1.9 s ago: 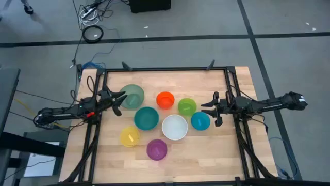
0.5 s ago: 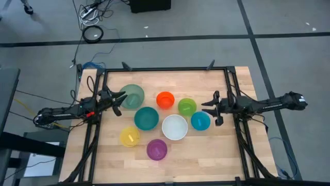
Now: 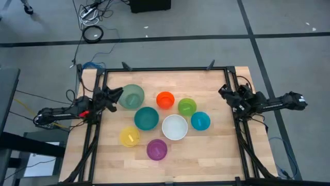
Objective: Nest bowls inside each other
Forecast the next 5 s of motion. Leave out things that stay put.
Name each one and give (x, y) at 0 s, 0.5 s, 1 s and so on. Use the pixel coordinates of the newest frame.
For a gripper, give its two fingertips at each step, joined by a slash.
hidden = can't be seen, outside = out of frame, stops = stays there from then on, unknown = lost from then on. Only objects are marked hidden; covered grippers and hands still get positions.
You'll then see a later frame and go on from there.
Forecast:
robot's left gripper: (122, 89)/(123, 91) (122, 89)/(122, 91) (123, 91)/(123, 94) (123, 91)/(123, 94) (133, 98)/(135, 101) (132, 90)/(133, 94) (120, 109)/(120, 113) (125, 114)/(126, 118) (126, 108)/(127, 112) (128, 108)/(129, 112) (129, 108)/(130, 112)
robot's right gripper: (225, 94)/(221, 91) (225, 97)/(222, 93) (232, 97)/(228, 93) (230, 91)/(226, 87) (177, 94)/(178, 91) (159, 103)/(161, 100) (177, 110)/(179, 106) (182, 118)/(184, 114) (179, 119)/(182, 115) (177, 117)/(179, 113) (178, 120)/(181, 116)

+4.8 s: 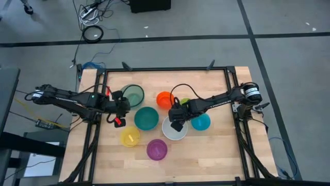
white bowl: (175, 127) (173, 126) (166, 118) (143, 93) (135, 90) (135, 95) stops
robot's left gripper: (129, 108)/(129, 112) (129, 104)/(130, 108) (132, 92)/(133, 96) (127, 80)/(129, 84) (126, 78)/(128, 82) (126, 79)/(128, 82) (127, 80)/(129, 84) (127, 81)/(129, 85) stops
robot's right gripper: (178, 119)/(181, 115) (179, 118)/(180, 117) (172, 109)/(172, 109) (144, 80)/(144, 80) (140, 82)/(140, 82) (140, 86)/(142, 85) (147, 88)/(148, 86) (157, 109)/(159, 105) (156, 110)/(159, 106) (155, 113)/(158, 109) (157, 117)/(160, 113)

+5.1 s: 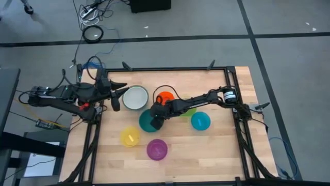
dark teal bowl: (151, 120) (144, 119) (138, 101) (137, 94) (139, 96) (140, 96) (137, 96) stops
robot's right gripper: (156, 118)/(159, 114) (150, 112)/(150, 112) (142, 89)/(142, 89) (140, 84)/(140, 84) (142, 86)/(143, 86) (142, 86)/(143, 85) (143, 88)/(145, 85) (158, 100)/(160, 97) (159, 108)/(161, 105) (156, 106)/(158, 103) (163, 111)/(165, 108)

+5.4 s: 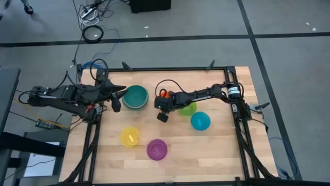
orange bowl: (167, 100) (156, 99) (145, 98) (137, 98) stops
lime green bowl: (187, 107) (187, 107) (187, 107) (187, 107) (187, 107) (187, 107) (187, 107) (174, 102) (147, 91) (139, 92) (137, 95)
robot's right gripper: (163, 109)/(163, 108) (139, 100)/(139, 100) (135, 102)/(135, 101) (147, 100)/(148, 96) (178, 105)/(180, 101) (181, 114)/(183, 109) (180, 116)/(182, 112) (172, 111)/(172, 111) (139, 101)/(139, 101) (134, 100)/(134, 100) (134, 104)/(134, 103)

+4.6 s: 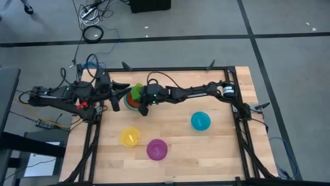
blue bowl: (201, 121) (201, 121) (201, 121) (201, 121) (201, 121) (201, 121) (194, 118) (169, 104) (146, 95) (141, 95) (141, 96)
robot's right gripper: (134, 101)/(134, 101) (134, 104)/(135, 102) (149, 100)/(150, 96) (188, 118)/(190, 114) (193, 127)/(196, 123) (194, 130)/(197, 127) (193, 129)/(194, 128) (163, 113)/(163, 113) (143, 103)/(143, 103) (137, 107)/(137, 106) (146, 104)/(148, 99)

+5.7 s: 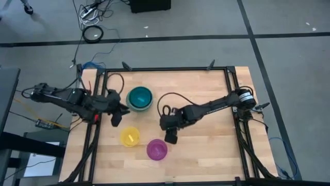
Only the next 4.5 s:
purple bowl: (157, 150) (157, 150) (157, 150) (157, 150) (162, 149) (160, 134) (146, 107) (143, 98) stops
robot's left gripper: (129, 108)/(130, 112) (130, 121)/(131, 125) (133, 121)/(134, 124) (134, 118)/(135, 122) (134, 118)/(135, 121) (137, 115)/(139, 118) (142, 112)/(144, 115) (141, 103)/(142, 107) stops
robot's right gripper: (167, 131)/(168, 126) (164, 138)/(166, 134) (164, 142)/(165, 138) (163, 144)/(164, 140) (164, 146)/(164, 142) (161, 131)/(161, 131) (145, 99)/(145, 99) (143, 91)/(143, 91) (143, 91)/(144, 89) (147, 93)/(149, 90)

